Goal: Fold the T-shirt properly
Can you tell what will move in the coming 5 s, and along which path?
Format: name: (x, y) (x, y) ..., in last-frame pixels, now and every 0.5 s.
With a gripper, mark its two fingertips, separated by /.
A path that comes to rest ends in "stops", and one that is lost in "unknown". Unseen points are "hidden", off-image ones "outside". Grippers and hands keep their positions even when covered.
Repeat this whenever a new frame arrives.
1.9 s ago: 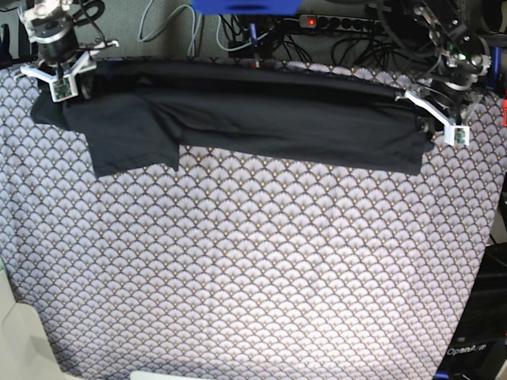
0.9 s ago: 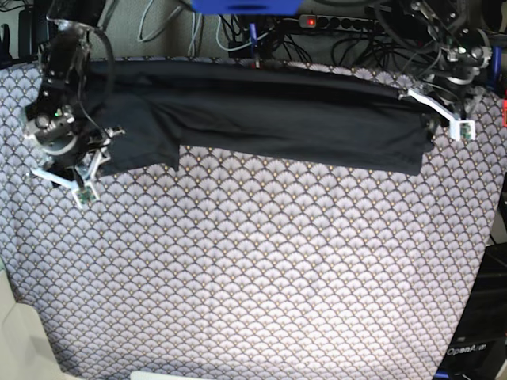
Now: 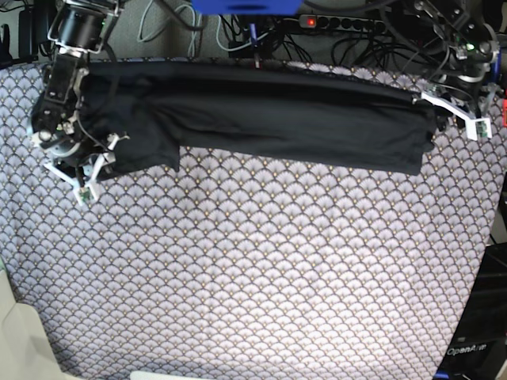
robot's left gripper: (455, 127)/(438, 128) (455, 128)/(439, 129) (456, 129)/(440, 131) (456, 128)/(440, 130) (456, 128)/(440, 130) (456, 129)/(439, 131) (468, 134)/(452, 135) (473, 136)/(457, 137) (472, 134)/(456, 135) (472, 134)/(456, 135) (476, 139)/(460, 140)
robot's right gripper: (114, 165)/(95, 171) (94, 161)/(93, 161) (96, 180)/(83, 185) (107, 161)/(89, 165) (105, 163)/(103, 163) (104, 165)/(102, 165) (78, 141)/(77, 142) (72, 109)/(71, 109) (56, 102)/(55, 102) (73, 98)/(65, 100) (65, 93)/(56, 96)

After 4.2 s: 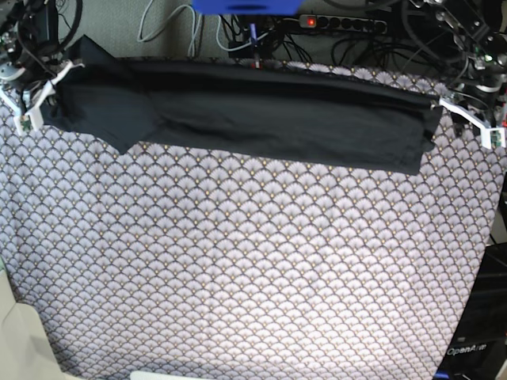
black T-shirt: (235, 112) (235, 112) (235, 112) (235, 112) (235, 112) (235, 112) (232, 112) (227, 112) (217, 111) (206, 111) (199, 111)
robot's left gripper: (472, 134)/(456, 135) (476, 136)/(460, 136) (471, 137)/(455, 138) (459, 157)/(431, 159) (444, 146)/(416, 148) (431, 137)/(404, 139) (417, 140)/(402, 142) (398, 134)/(394, 134) (342, 156)/(338, 154) (264, 142)/(260, 138) (262, 141)/(258, 138)
robot's right gripper: (60, 100)/(59, 101) (67, 91)/(58, 95) (61, 93)/(52, 96) (83, 95)/(74, 98) (82, 100)/(74, 103) (83, 100)/(74, 103) (82, 100)/(74, 103) (82, 100)/(74, 103) (83, 100)/(74, 103) (82, 100)/(74, 103) (82, 104)/(73, 107)

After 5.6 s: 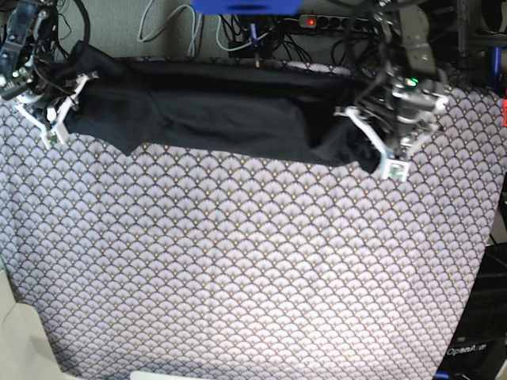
black T-shirt: (215, 110) (219, 110) (206, 108) (193, 107) (184, 105) (180, 105) stops
robot's left gripper: (373, 142)/(368, 141) (395, 139)/(390, 138) (333, 145)/(328, 143) (250, 127)/(244, 125) (214, 121)/(209, 121) (180, 129)/(175, 127) (182, 135)/(171, 130) (165, 139)/(150, 127) (202, 117)/(202, 117) (236, 123)/(236, 123) (241, 124)/(241, 124)
robot's right gripper: (82, 104)/(73, 107) (83, 104)/(74, 107) (83, 104)/(74, 107) (88, 103)/(80, 107) (92, 103)/(84, 107) stops

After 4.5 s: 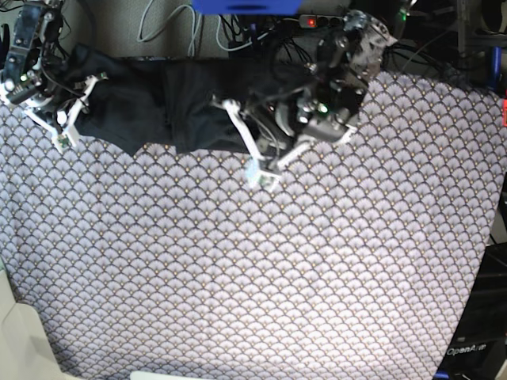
robot's left gripper: (236, 123)/(236, 123) (241, 124)/(241, 124) (225, 149)/(225, 149) (251, 145)/(251, 145) (278, 145)/(278, 145) (279, 143)/(278, 143) (279, 143)/(279, 143) (279, 143)/(279, 143) (284, 142)/(284, 142) stops
robot's right gripper: (92, 107)/(84, 110) (92, 107)/(84, 111) (92, 108)/(84, 111) (76, 119)/(67, 123) (70, 117)/(61, 122) (65, 109)/(53, 115) (46, 111)/(24, 119) (53, 115)/(32, 119) (60, 98)/(42, 100) (71, 97)/(53, 98) (73, 97)/(71, 97)

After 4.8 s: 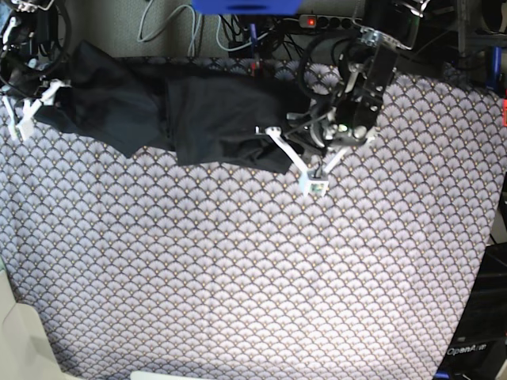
black T-shirt: (179, 112) (184, 114) (189, 115) (203, 117) (221, 120) (235, 119) (246, 118) (249, 118) stops
robot's left gripper: (285, 143)/(284, 143) (281, 148)/(280, 148) (270, 169)/(270, 169) (343, 157)/(343, 157) (359, 136)/(359, 136) (396, 122)/(395, 122) (396, 127)/(396, 127) (393, 125)/(393, 125) (387, 118)/(386, 118) (400, 102)/(400, 102) (389, 115)/(388, 115)
robot's right gripper: (73, 97)/(62, 98) (84, 99)/(81, 100) (82, 113)/(79, 114) (125, 128)/(122, 130) (198, 142)/(195, 144) (266, 130)/(264, 133) (284, 135)/(283, 137) (289, 141)/(275, 159) (272, 118)/(267, 124) (296, 101)/(295, 102) (258, 102)/(257, 103)

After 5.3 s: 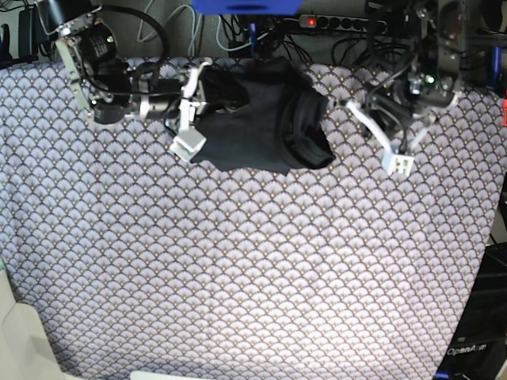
black T-shirt: (250, 118) (250, 118) (250, 118) (250, 118) (250, 118) (250, 118) (250, 118) (248, 120) (248, 134) (248, 140) (248, 141)
robot's left gripper: (362, 132)/(362, 132) (300, 156)/(300, 156) (295, 156)/(295, 156) (300, 183)/(299, 183) (306, 126)/(306, 126) (308, 91)/(308, 91) (313, 89)/(313, 89) (281, 91)/(281, 91) (294, 123)/(294, 123) (292, 183)/(292, 183) (334, 123)/(334, 123)
robot's right gripper: (245, 102)/(245, 103) (239, 105)/(238, 105) (237, 103)/(237, 104) (212, 112)/(212, 113) (155, 146)/(154, 147) (123, 167)/(122, 167) (170, 142)/(170, 142) (180, 117)/(180, 117) (196, 95)/(195, 96) (195, 83)/(194, 84) (148, 134)/(147, 134)

